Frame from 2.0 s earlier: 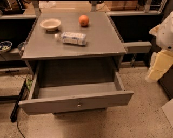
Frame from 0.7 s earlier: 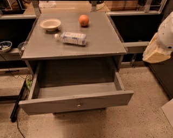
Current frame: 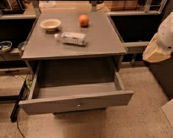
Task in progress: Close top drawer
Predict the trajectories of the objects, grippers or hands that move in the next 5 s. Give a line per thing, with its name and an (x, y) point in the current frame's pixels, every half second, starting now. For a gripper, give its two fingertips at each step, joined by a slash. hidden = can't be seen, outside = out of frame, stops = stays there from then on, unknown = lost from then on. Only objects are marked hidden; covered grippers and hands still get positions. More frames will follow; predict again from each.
robot gripper: (144, 55)/(144, 58) (141, 64)/(141, 68) (138, 78)/(138, 82) (135, 90)/(136, 93) (133, 97)/(133, 100) (130, 102)/(130, 106) (126, 107)/(127, 111) (122, 105)/(123, 109) (118, 103)/(119, 107) (115, 103)/(116, 106) (116, 106)/(116, 109)

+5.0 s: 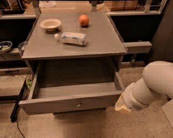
grey top drawer: (77, 86) (77, 86) (77, 86) (77, 86) (77, 86) (77, 86) (77, 86) (77, 86) (76, 83) (76, 78) (76, 77)
robot gripper: (116, 106)/(116, 109) (114, 109)/(114, 112) (112, 108)/(112, 111) (109, 105)/(109, 108) (106, 101)/(106, 104) (104, 99)/(104, 102) (104, 99)/(104, 101) (105, 98)/(104, 107) (106, 94)/(103, 111) (108, 88)/(104, 114) (106, 91)/(103, 109)

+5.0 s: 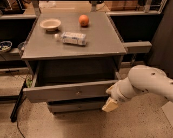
grey top drawer: (76, 77) (76, 77) (76, 77) (76, 77) (76, 77) (76, 77) (76, 77) (76, 76) (76, 76) (76, 74) (76, 70)
robot gripper: (106, 91)/(103, 109) (105, 97)/(104, 103) (104, 98)/(104, 101) (101, 94)/(101, 97) (100, 93)/(100, 95) (99, 91)/(99, 94) (98, 89)/(97, 91) (98, 87)/(97, 91) (98, 87)/(96, 93) (100, 83)/(95, 97) (105, 75)/(95, 102)

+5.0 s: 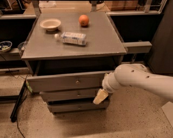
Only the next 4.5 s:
robot gripper: (105, 75)/(95, 102) (101, 82)/(96, 95) (98, 86)/(97, 91) (97, 86)/(97, 88) (96, 82)/(96, 85) (96, 81)/(95, 83) (95, 78)/(95, 80) (96, 77)/(93, 83) (97, 75)/(92, 86) (98, 75)/(92, 88)

